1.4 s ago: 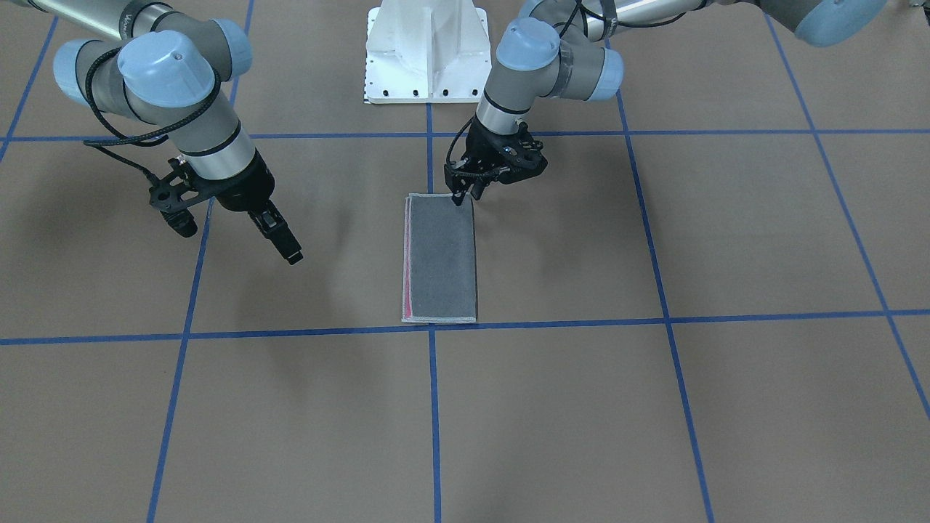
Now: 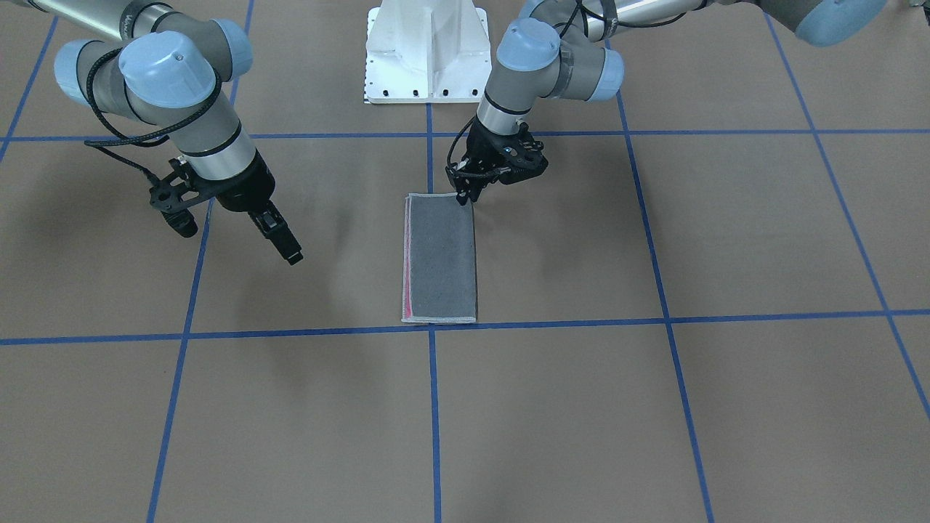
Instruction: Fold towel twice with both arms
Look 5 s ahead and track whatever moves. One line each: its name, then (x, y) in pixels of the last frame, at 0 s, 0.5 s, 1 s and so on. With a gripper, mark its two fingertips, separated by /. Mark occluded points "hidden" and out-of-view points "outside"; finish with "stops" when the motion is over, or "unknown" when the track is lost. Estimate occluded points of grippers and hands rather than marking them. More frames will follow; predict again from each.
grey towel with pink underside: (440, 259) (443, 251) (446, 244) (448, 237) (451, 233) (451, 238) (450, 244) (450, 259) (451, 279) (452, 299) (446, 308)
robot's left gripper: (468, 201)/(458, 204) (463, 200)/(462, 200) (463, 188)/(463, 188) (480, 172)/(480, 173) (474, 177)/(474, 177) (455, 189)/(455, 189) (446, 218)/(446, 218) (450, 255)/(449, 255) (455, 279)/(455, 279) (445, 290)/(445, 290) (433, 307)/(433, 307)
robot's right gripper: (296, 260)/(272, 227) (295, 262)/(270, 229) (294, 263)/(270, 229) (295, 262)/(270, 229) (286, 267)/(262, 233) (270, 274)/(246, 239) (262, 275)/(238, 240) stops

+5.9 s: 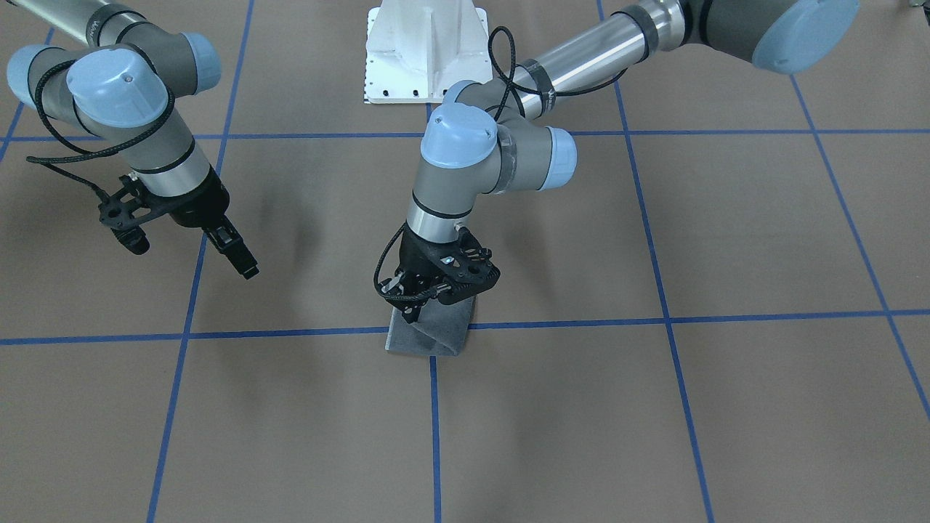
robot's left gripper: (409, 321)/(409, 321) (392, 327)/(392, 327) (386, 335)/(362, 344) (406, 316)/(356, 333) (480, 285)/(437, 300) (528, 262)/(490, 275) stops
robot's right gripper: (252, 274)/(226, 240) (248, 274)/(222, 240) (244, 274)/(219, 240) (260, 273)/(235, 239) (342, 274)/(321, 241) (402, 279)/(383, 247) (427, 279)/(407, 252) (439, 287)/(421, 267) (436, 289)/(422, 274) (430, 291)/(417, 275) (426, 292)/(414, 277)

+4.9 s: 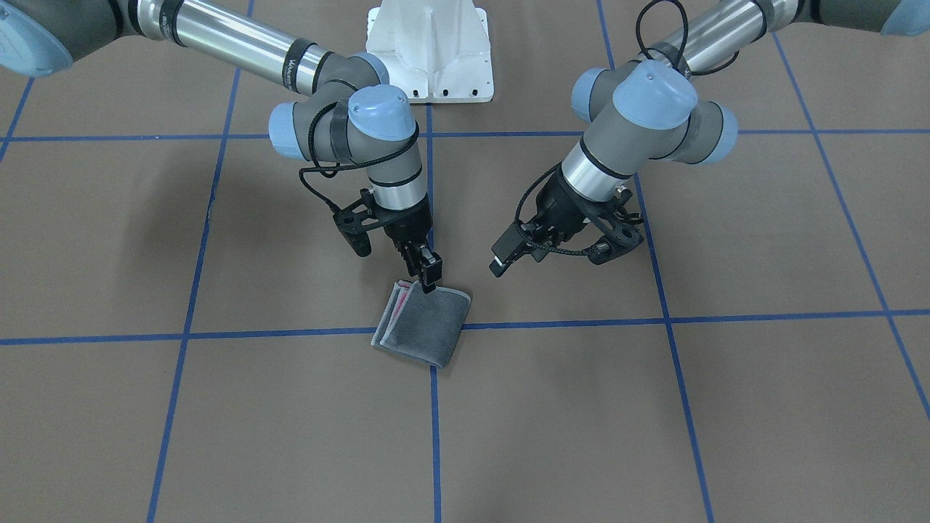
grey towel with pink underside: (421, 323) (421, 323) (421, 323) (421, 323) (421, 323) (419, 324) (413, 324) (403, 321) (396, 319) (391, 318) (385, 317)
robot's right gripper: (428, 291)/(415, 276) (425, 293)/(413, 278) (424, 293)/(413, 280) (422, 292)/(415, 283) (420, 288)/(419, 288) (412, 297)/(411, 296) (404, 295)/(404, 294) (390, 294)/(390, 293) (365, 290)/(365, 290) (358, 292)/(358, 291) (354, 304)/(334, 279)

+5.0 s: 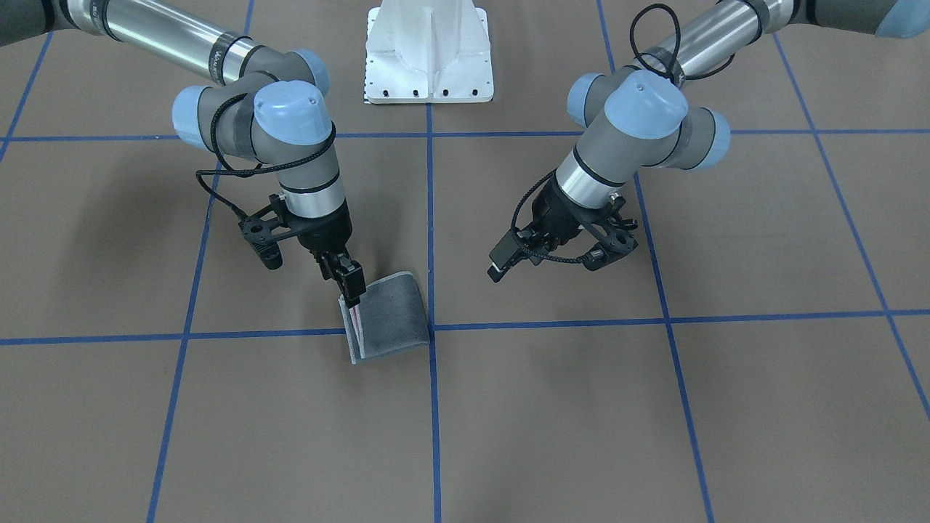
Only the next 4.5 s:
robot's left gripper: (530, 264)/(493, 278) (515, 263)/(475, 279) (501, 266)/(459, 281) (558, 264)/(510, 272) (703, 238)/(646, 235) (852, 218)/(790, 207) outside/(895, 196) outside/(926, 193) stops
robot's right gripper: (353, 304)/(332, 279) (323, 312)/(296, 279) (252, 324)/(222, 289) (149, 327)/(105, 303) (37, 316)/outside outside outside outside outside outside

